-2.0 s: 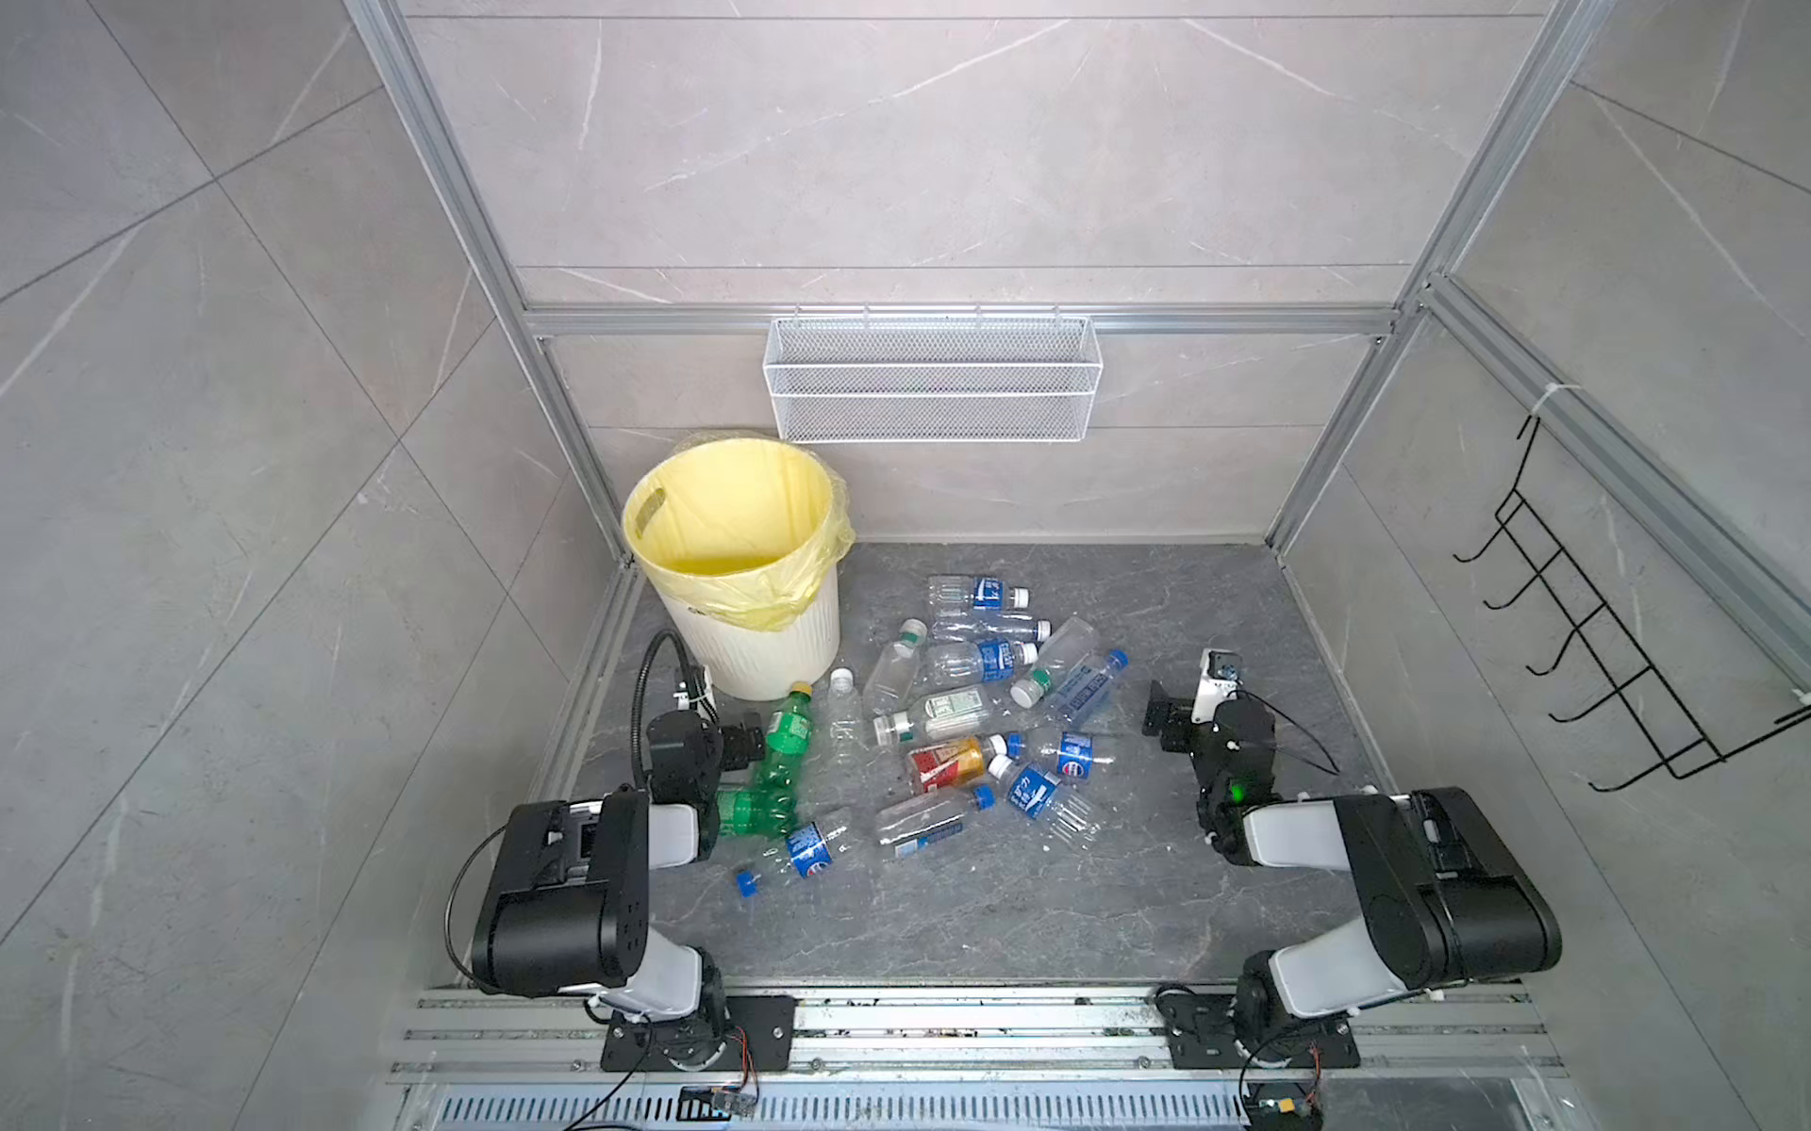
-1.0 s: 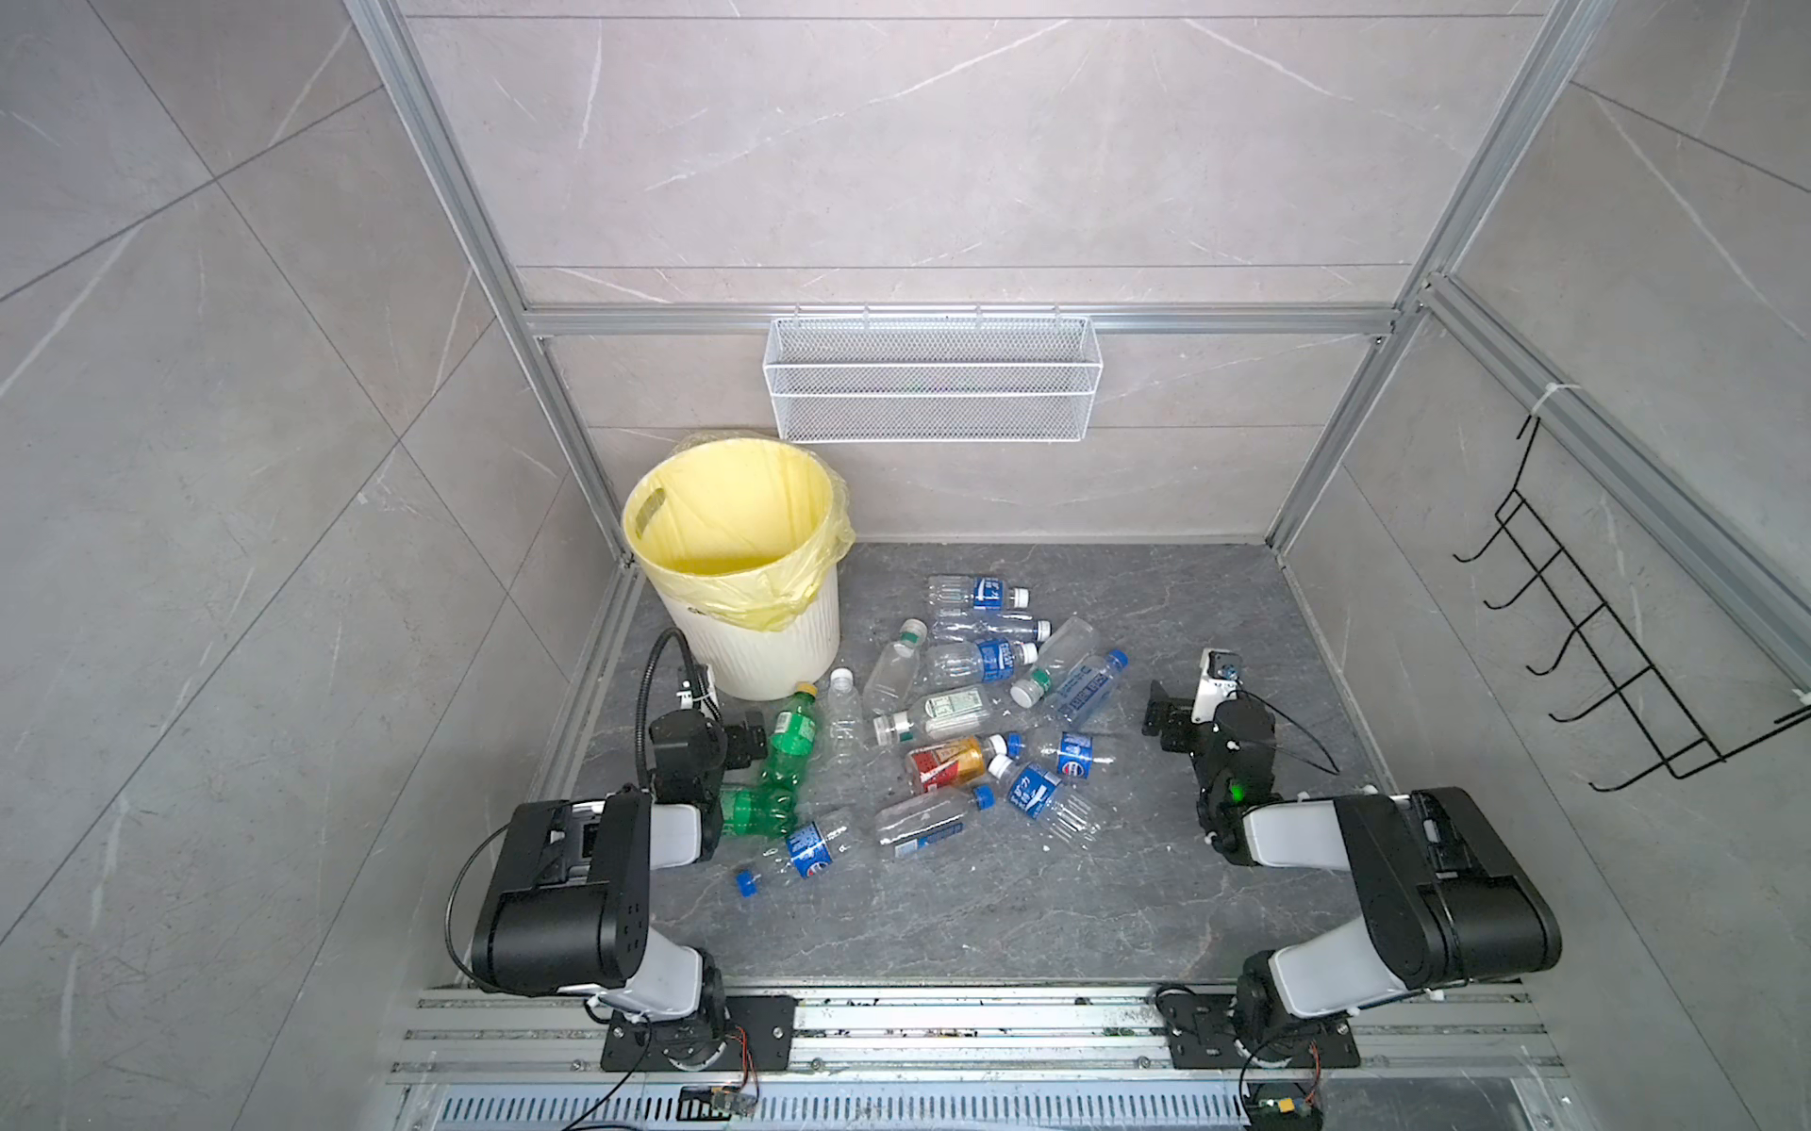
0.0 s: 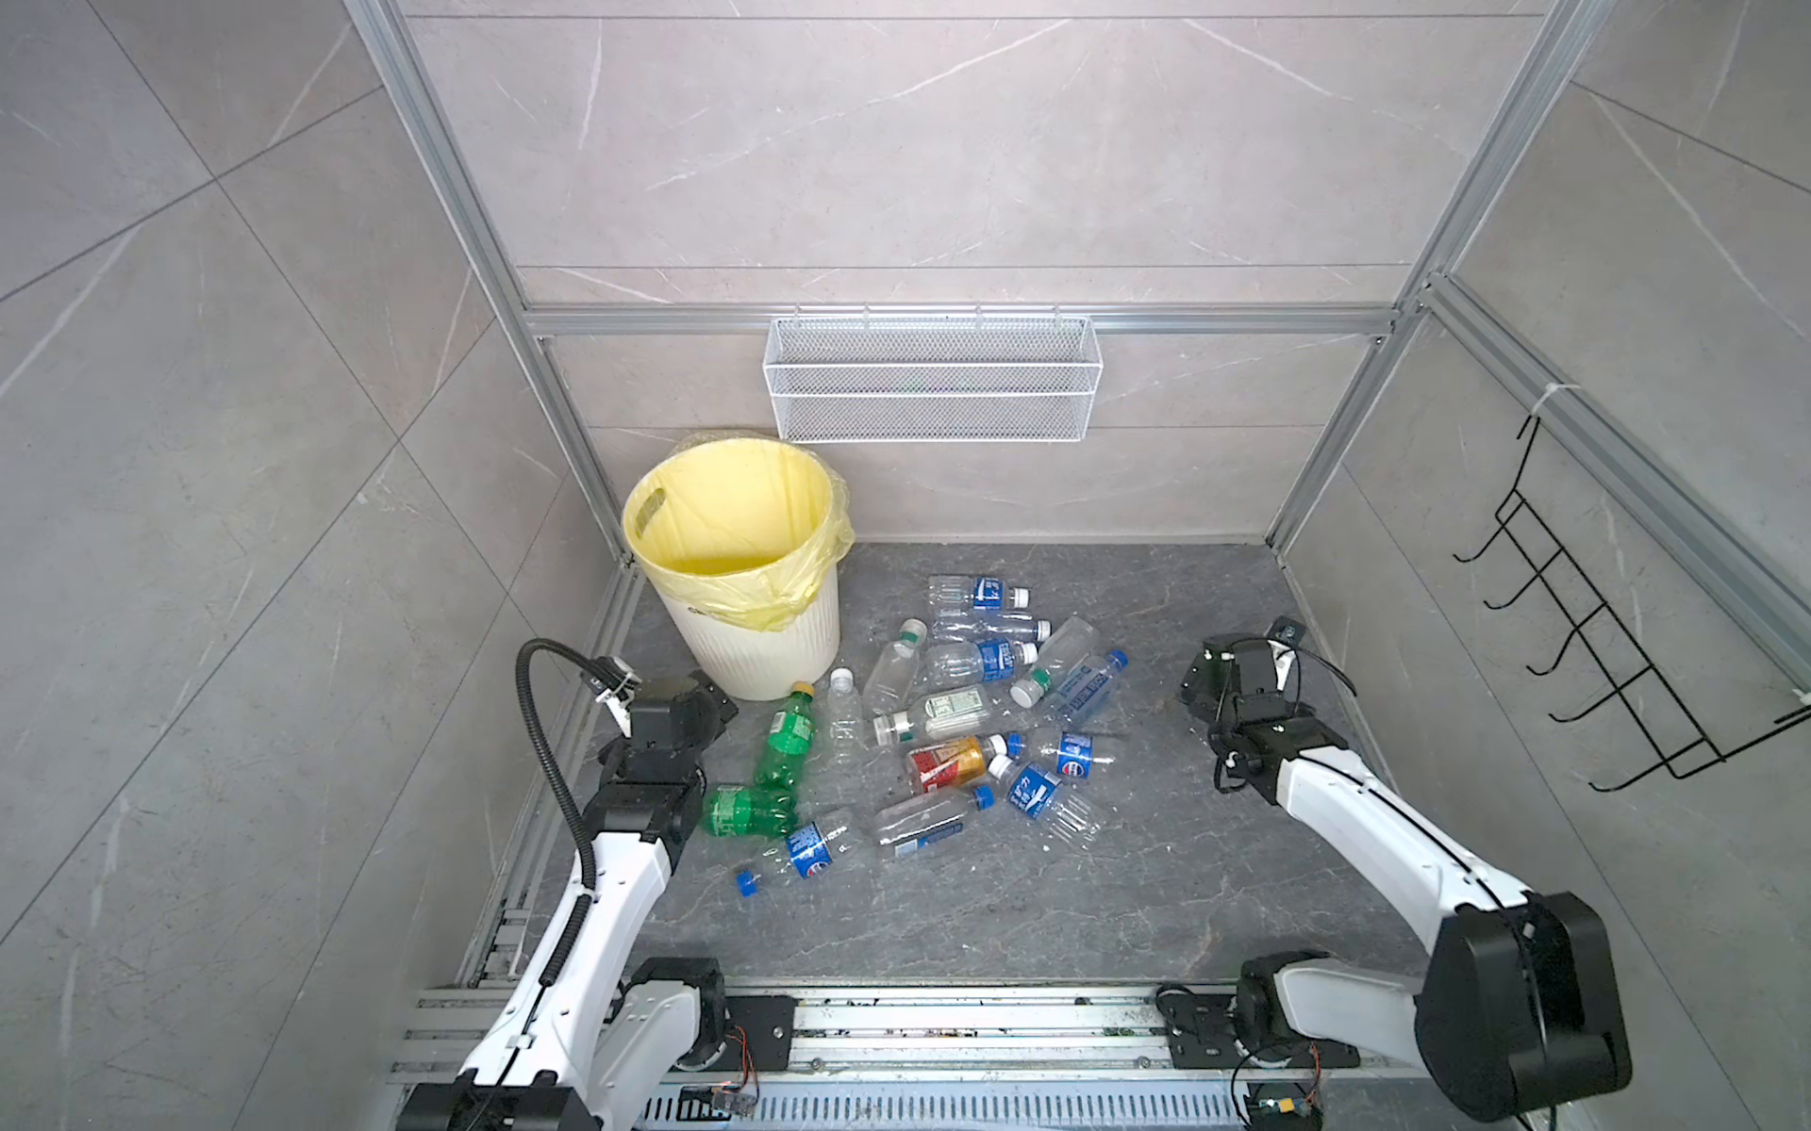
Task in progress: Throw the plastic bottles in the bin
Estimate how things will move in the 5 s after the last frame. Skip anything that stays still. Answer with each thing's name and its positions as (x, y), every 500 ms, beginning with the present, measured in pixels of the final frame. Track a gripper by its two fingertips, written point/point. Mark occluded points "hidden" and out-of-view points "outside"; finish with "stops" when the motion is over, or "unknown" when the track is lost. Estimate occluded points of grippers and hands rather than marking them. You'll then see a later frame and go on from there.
green soda bottle: (787, 735) (787, 735) (787, 735) (787, 735) (790, 735) (793, 735) (796, 729) (822, 672) (863, 585) (796, 470) (707, 458)
left gripper: (713, 681)/(736, 715) (778, 707)/(795, 744) (804, 724)/(809, 761) (809, 724)/(815, 763) (816, 725)/(822, 764) (822, 731)/(827, 767) (827, 733)/(830, 766) (846, 691)/(848, 726) (874, 628)/(874, 667) (814, 529)/(815, 576) (733, 486)/(744, 532)
right gripper: (1191, 664)/(1180, 696) (1067, 681)/(1067, 732) (968, 727)/(973, 775) (968, 724)/(973, 775) (968, 724)/(973, 775) (968, 727)/(973, 778) (968, 729)/(973, 779) (956, 693)/(962, 745) (937, 636)/(942, 690) (914, 586)/(919, 645) (905, 580)/(911, 639)

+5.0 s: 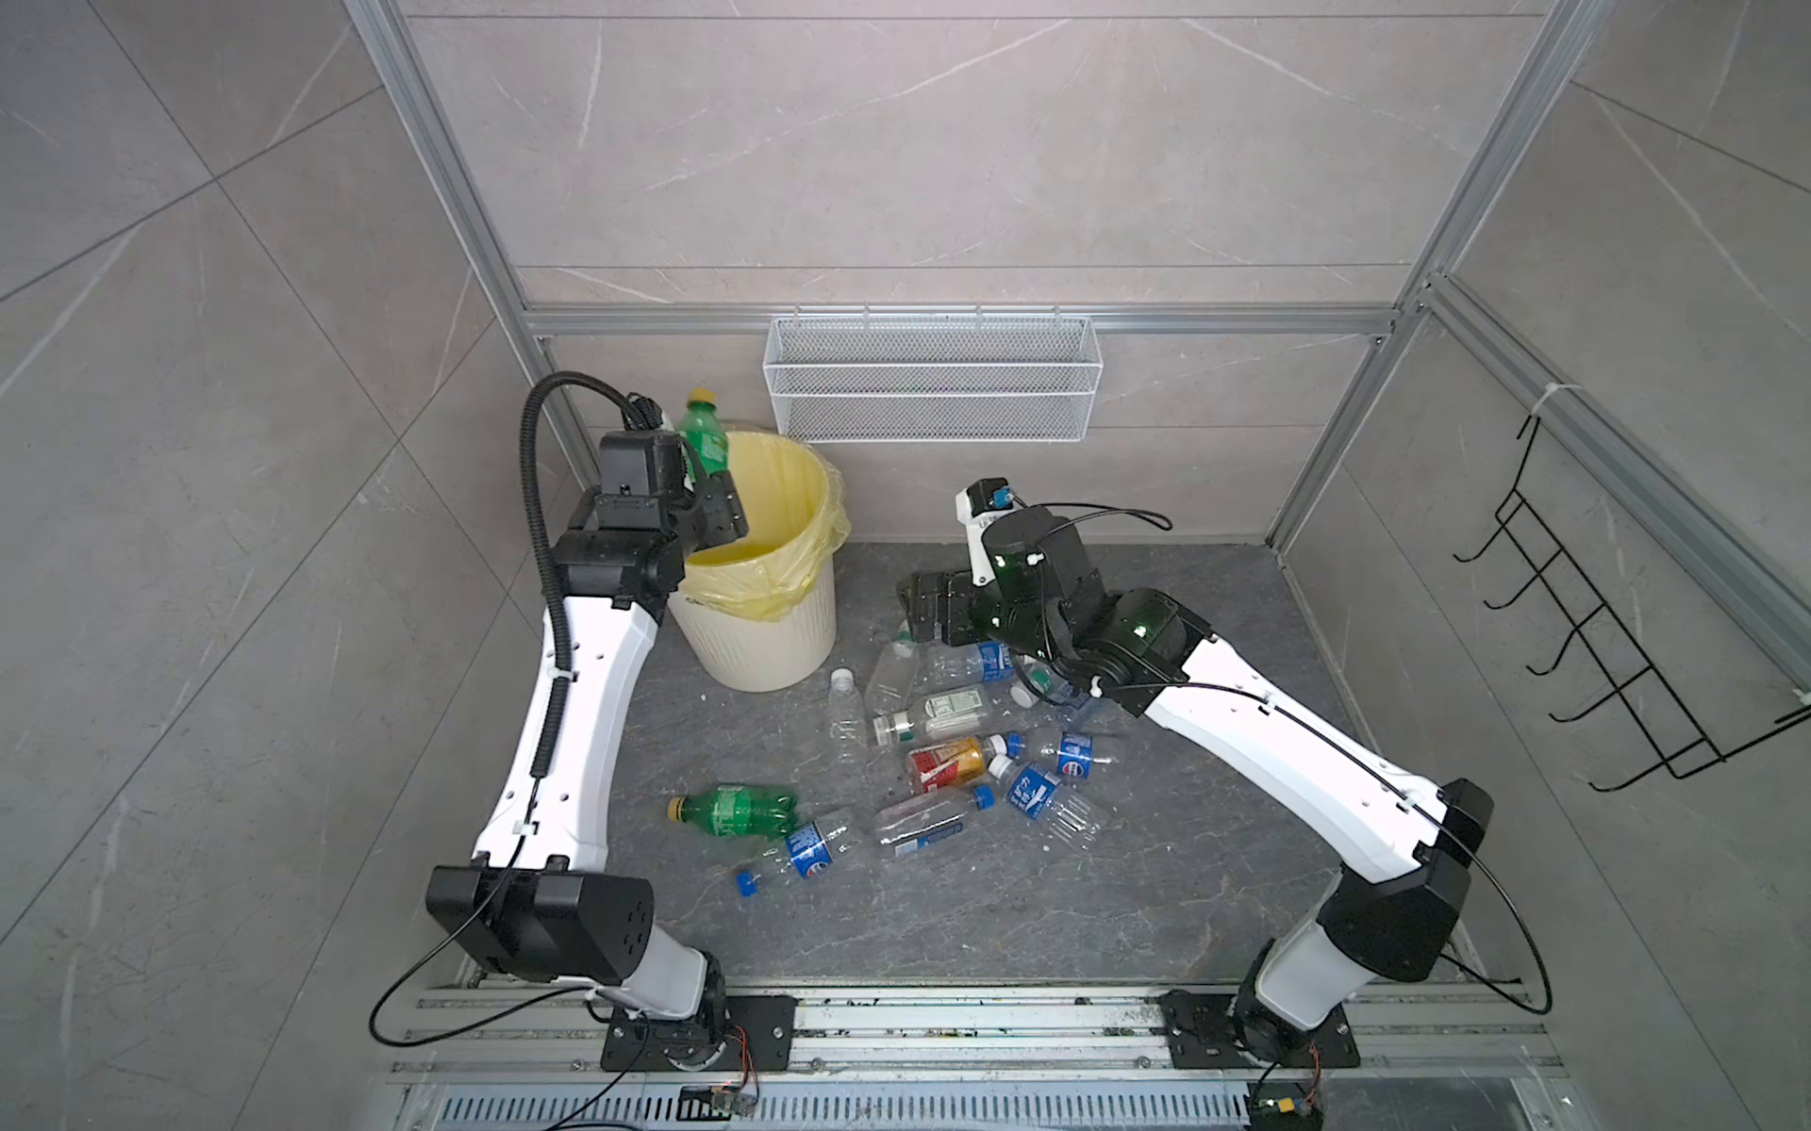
green soda bottle: (739, 811) (739, 811) (739, 811) (739, 811) (739, 811) (741, 807) (746, 783) (749, 738) (699, 586) (692, 471) hidden
left gripper: (733, 486)/(744, 532) (751, 507)/(768, 562) (753, 594)/(769, 638) (754, 680)/(771, 715) (757, 744)/(760, 781) (758, 762)/(740, 811) (754, 749)/(739, 795) (744, 711)/(739, 752) (698, 565)/(706, 615) (688, 429)/(706, 486) (784, 450)/(800, 497)
right gripper: (905, 580)/(911, 639) (906, 615)/(913, 674) (899, 661)/(911, 718) (892, 707)/(910, 762) (884, 740)/(904, 793) (875, 748)/(895, 801) (869, 746)/(888, 800) (862, 737)/(879, 793) (858, 722)/(877, 780) (865, 707)/(885, 766) (900, 717)/(917, 776)

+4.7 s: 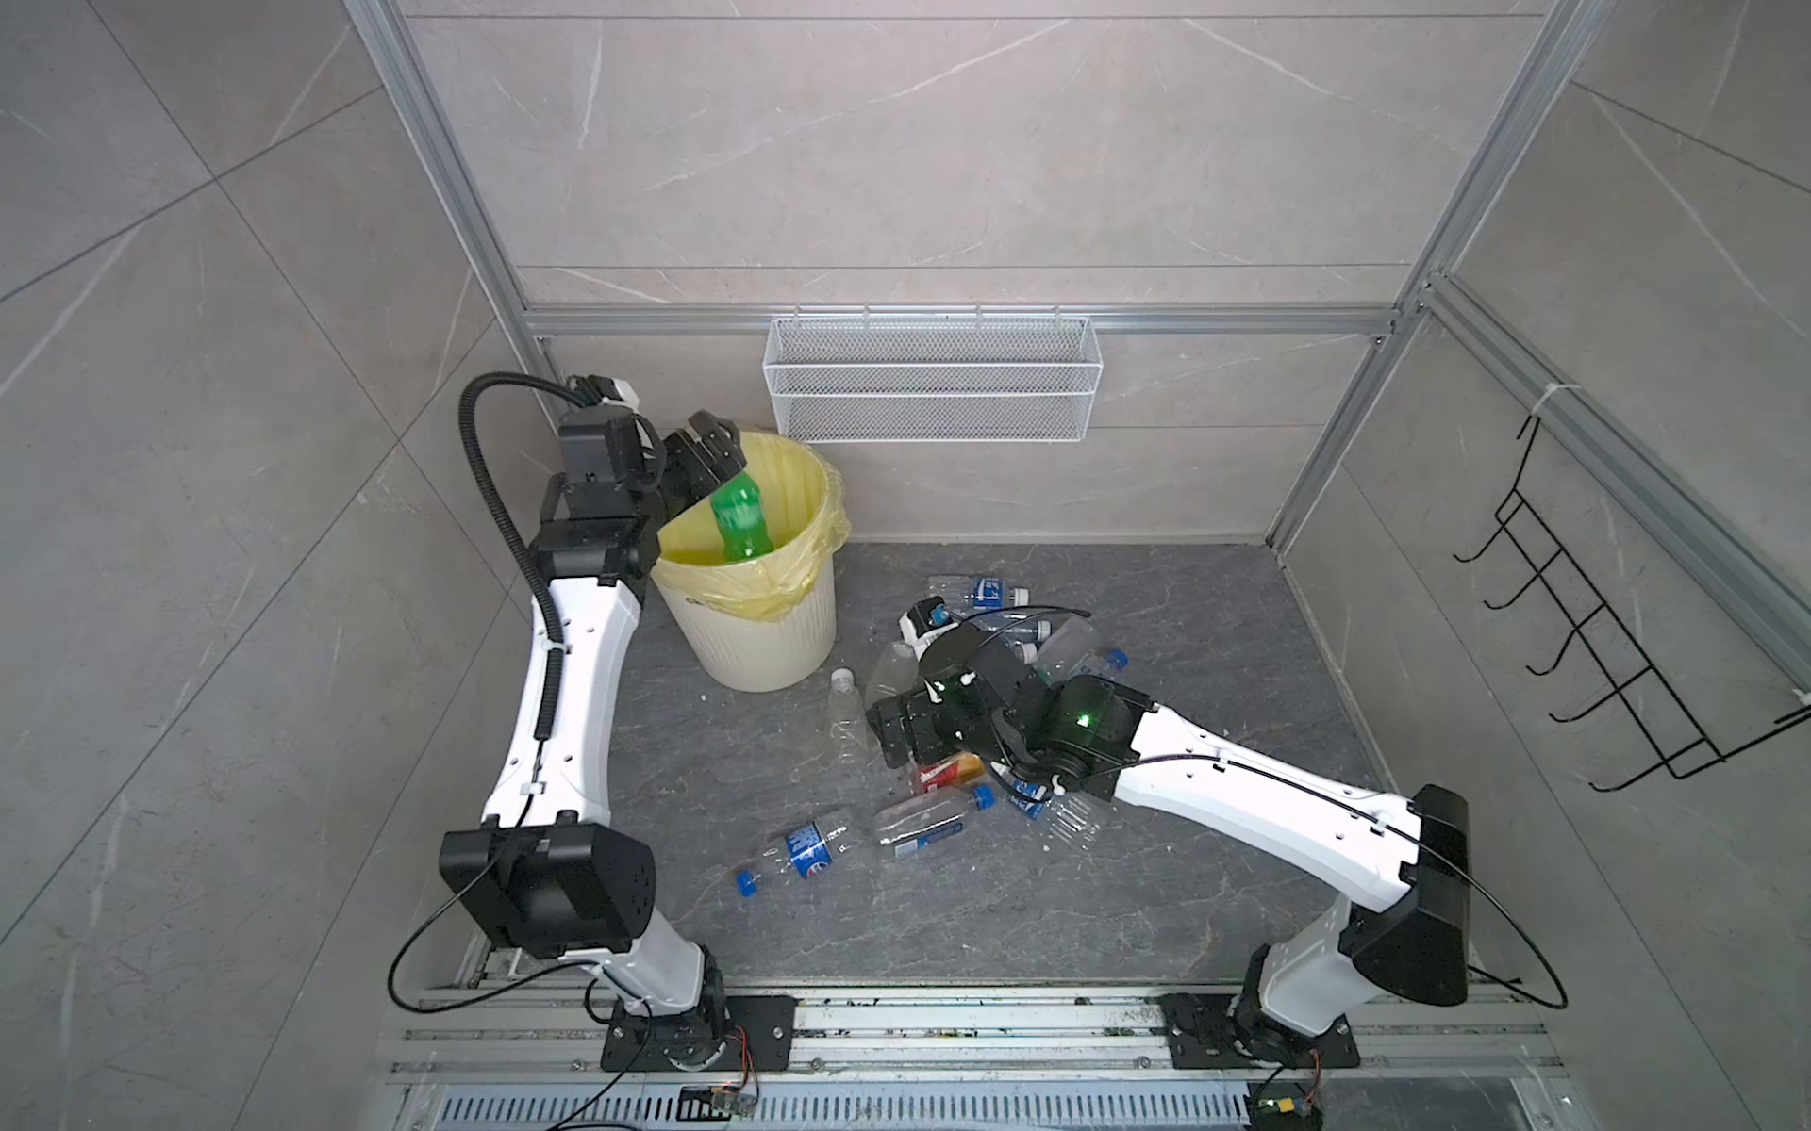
blue-label bottle with white cap: (1050, 806) (1050, 806) (1049, 805) (1047, 803) (1037, 794) (1024, 783) (1023, 781) (1022, 778) (1016, 744) (998, 683) (986, 657)
left gripper: (716, 416)/(744, 464) (829, 472)/(838, 518) (921, 554)/(918, 599) (981, 674)/(978, 717) (986, 696)/(985, 738) (976, 693)/(979, 735) (976, 693)/(979, 735) (976, 693)/(979, 735) (976, 662)/(985, 707) (961, 612)/(975, 651) (965, 601)/(981, 642)
right gripper: (869, 707)/(888, 766) (920, 725)/(936, 782) (975, 749)/(988, 804) (1035, 785)/(1047, 836) (1036, 794)/(1048, 844) (1022, 797)/(1036, 845) (1019, 800)/(1035, 851) (1019, 800)/(1033, 851) (1016, 772)/(1027, 823) (993, 716)/(1005, 770) (979, 696)/(992, 749)

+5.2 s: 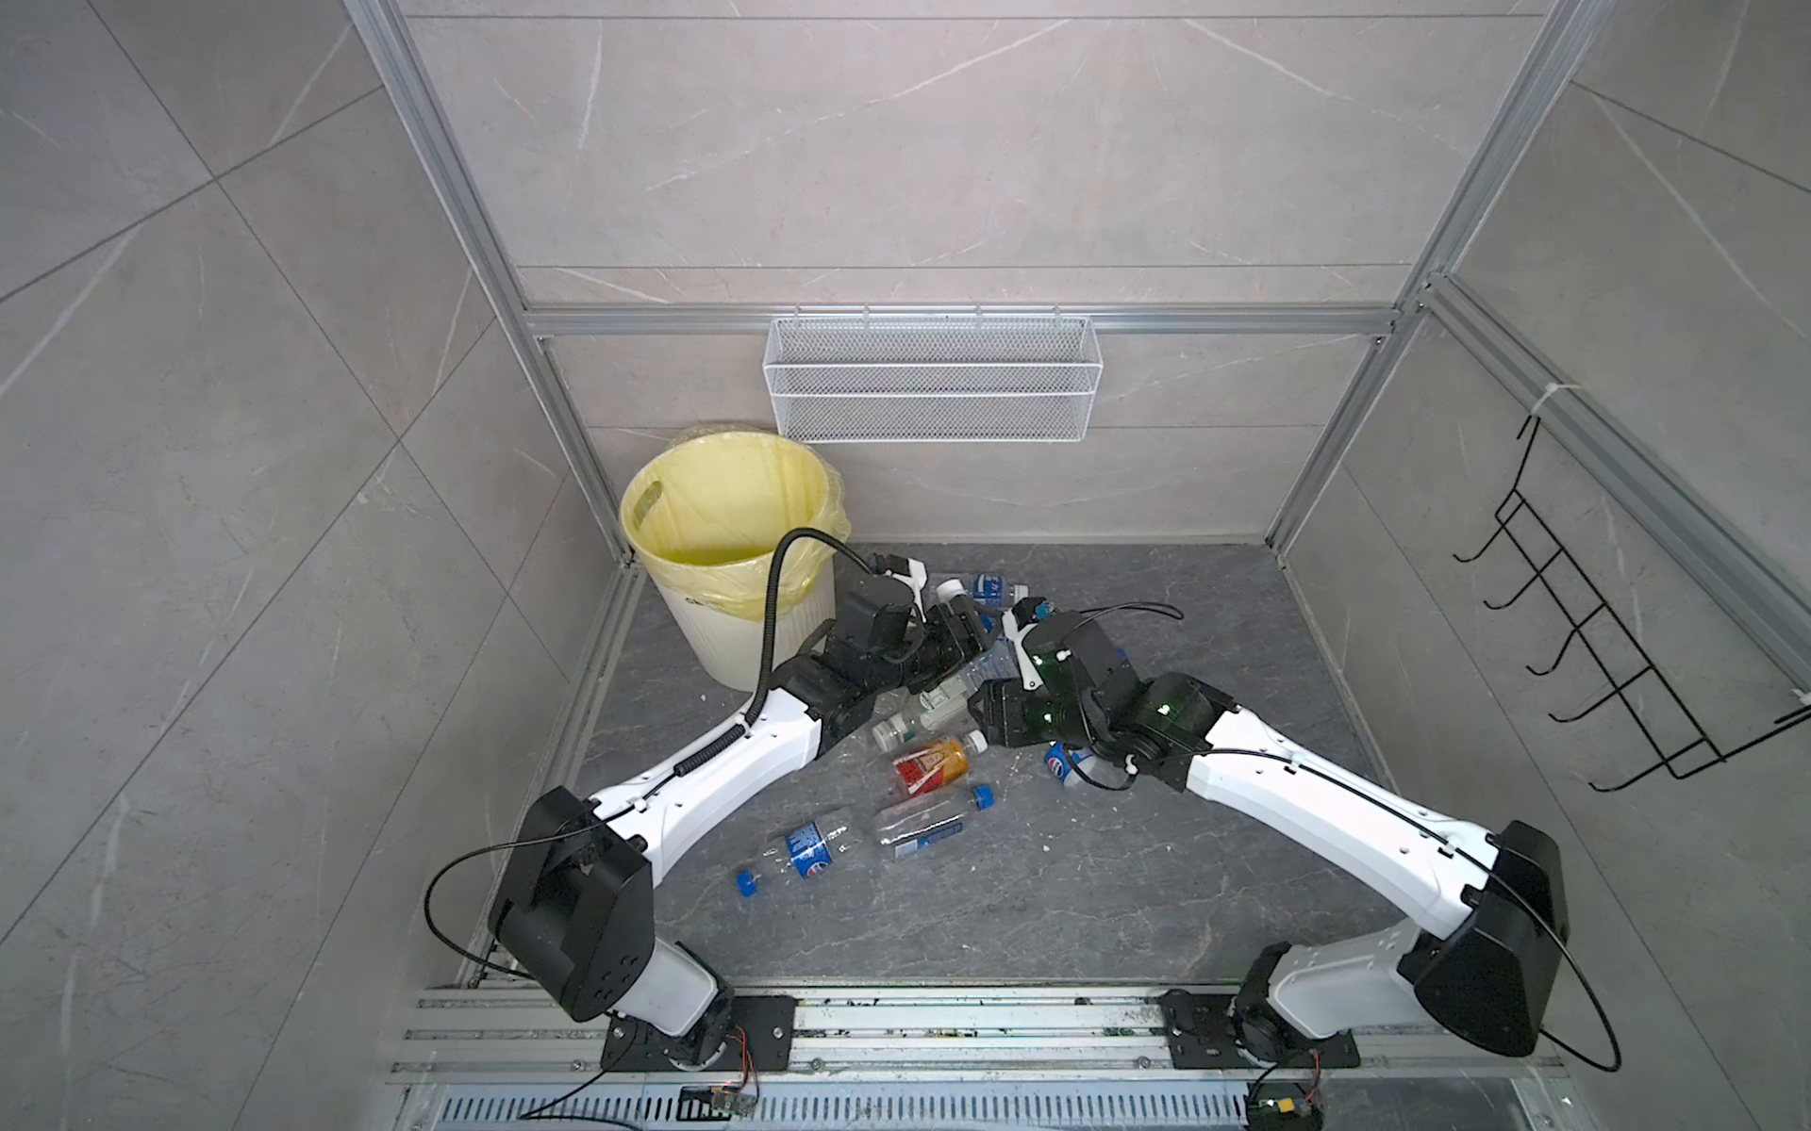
blue-label bottle with white cap: (982, 647) (975, 647) (966, 651) (946, 653) (898, 606) (802, 444) (751, 523) hidden hidden hidden hidden
left gripper: (968, 602)/(985, 645) (965, 607)/(980, 649) (961, 611)/(975, 654) (946, 615)/(958, 660) (910, 579)/(921, 630) (834, 460)/(840, 517) (766, 436)/(784, 493) (759, 464)/(777, 523) (852, 635)/(855, 676) (859, 738)/(865, 782) (848, 781)/(857, 831)
right gripper: (973, 690)/(988, 744) (966, 690)/(980, 744) (956, 692)/(970, 745) (937, 693)/(953, 746) (927, 681)/(946, 737) (920, 650)/(948, 706) (924, 673)/(948, 727) (932, 692)/(953, 748) (952, 725)/(967, 779) (960, 738)/(974, 794) (962, 741)/(976, 797)

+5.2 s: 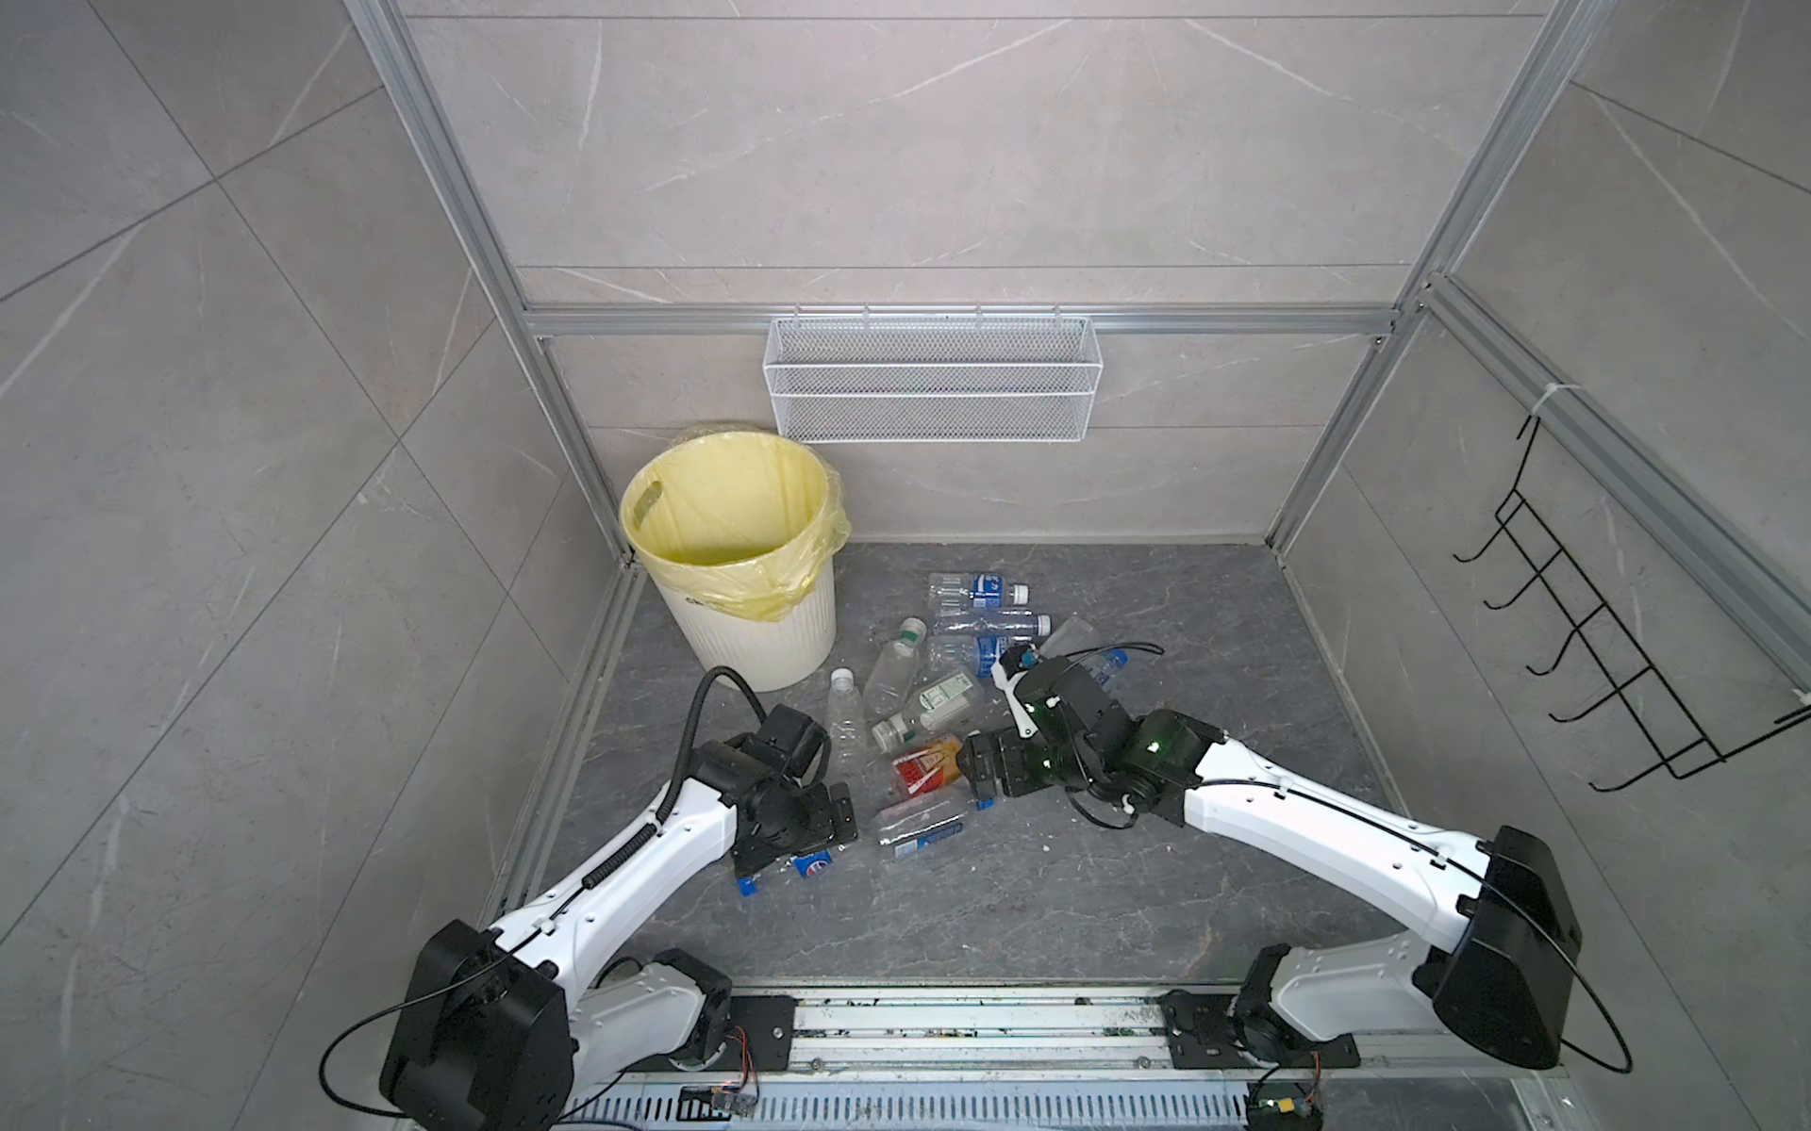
blue-label bottle with blue cap: (801, 851) (798, 845) (818, 831) (838, 817) (826, 809) stops
left gripper: (846, 789)/(855, 840) (852, 775)/(857, 826) (856, 763)/(860, 811) (860, 752)/(863, 797) (874, 738)/(874, 783) (872, 761)/(872, 809) (855, 735)/(869, 780) (842, 749)/(841, 817) (829, 763)/(812, 853) stops

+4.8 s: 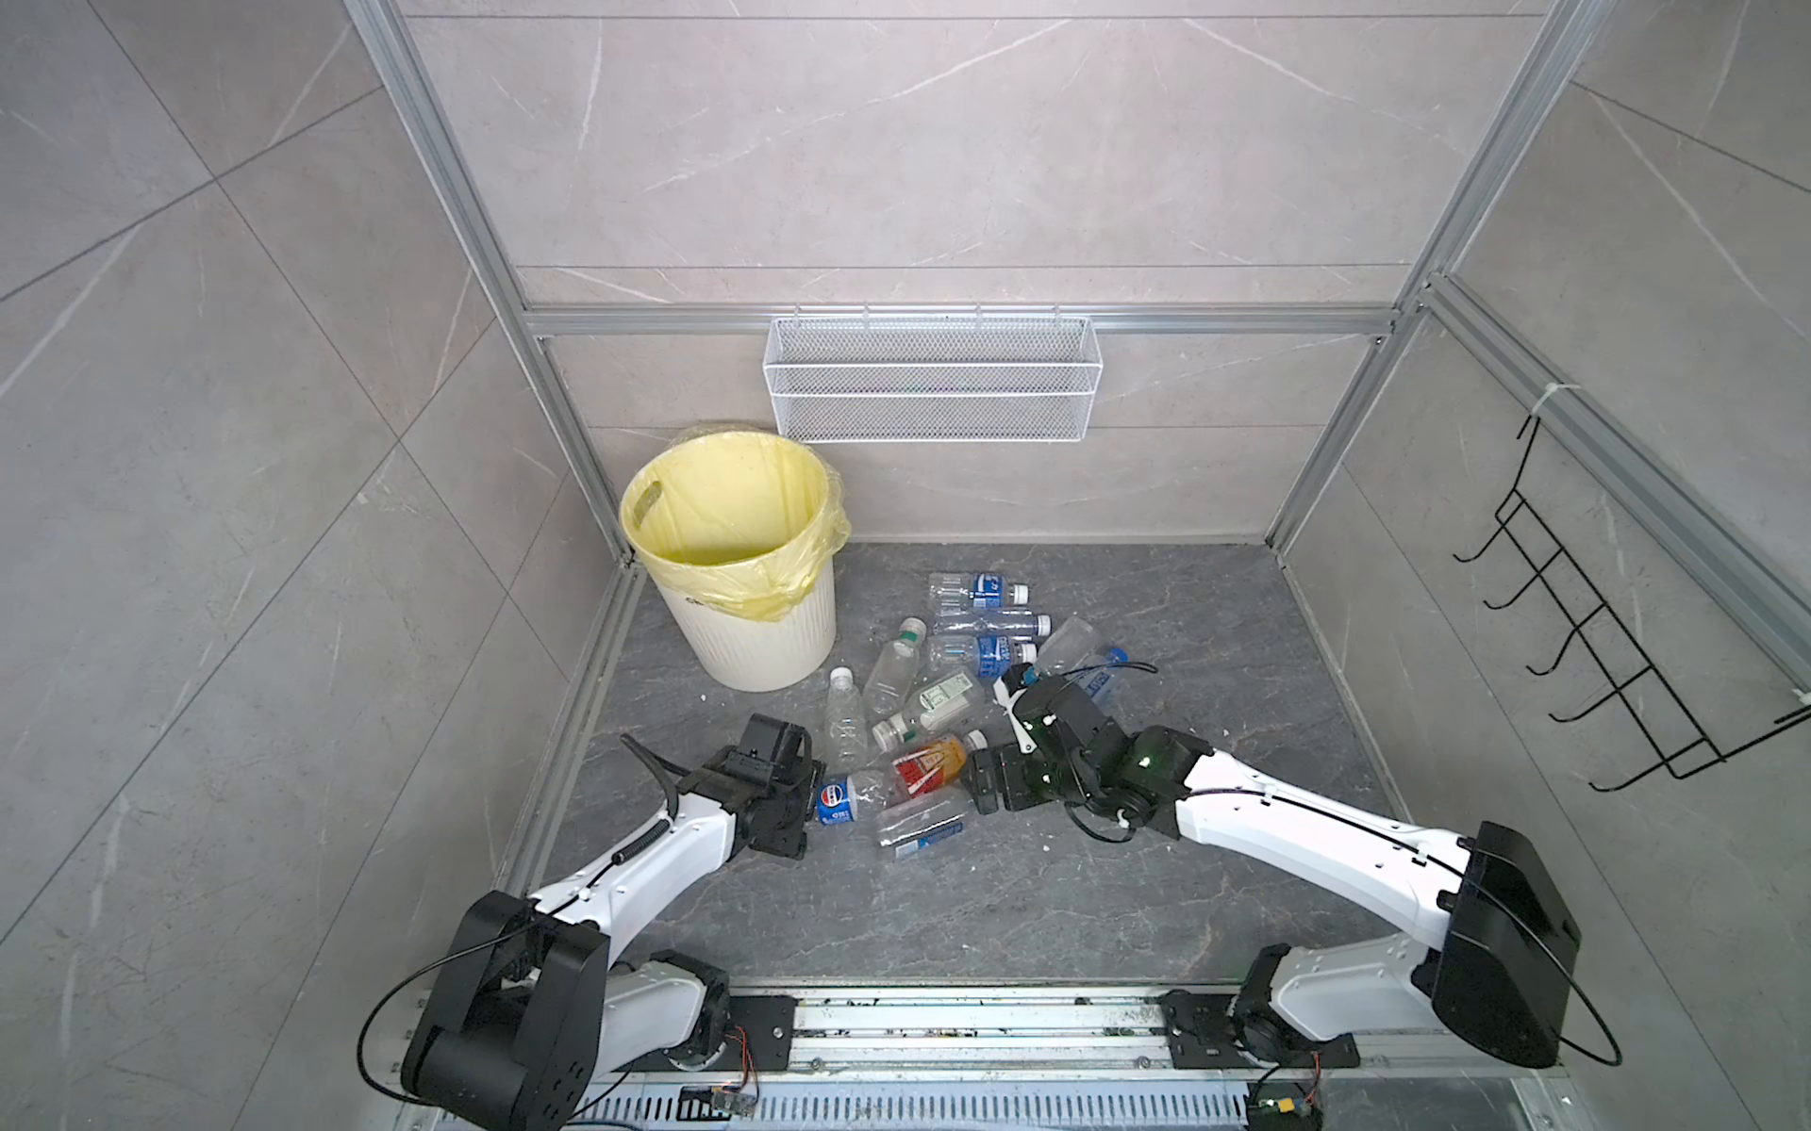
blue-label bottle with blue cap: (829, 800) (837, 803) (838, 778) (836, 634) (767, 482) (730, 498) hidden hidden hidden hidden (753, 560)
left gripper: (821, 769)/(804, 851) (828, 777)/(809, 844) (829, 755)/(801, 817) (821, 601)/(801, 662) (753, 438)/(758, 503) (720, 394)/(745, 454) (829, 459)/(839, 518) (895, 546)/(893, 605) (893, 602)/(890, 657) (890, 635)/(887, 687) (887, 668)/(884, 717)
right gripper: (968, 752)/(979, 811) (968, 752)/(979, 811) (965, 746)/(976, 806) (930, 700)/(952, 755) (908, 671)/(937, 728) (911, 678)/(939, 736) (944, 713)/(958, 771) (940, 765)/(939, 818) (929, 785)/(924, 833) (936, 778)/(932, 826) (942, 772)/(939, 820)

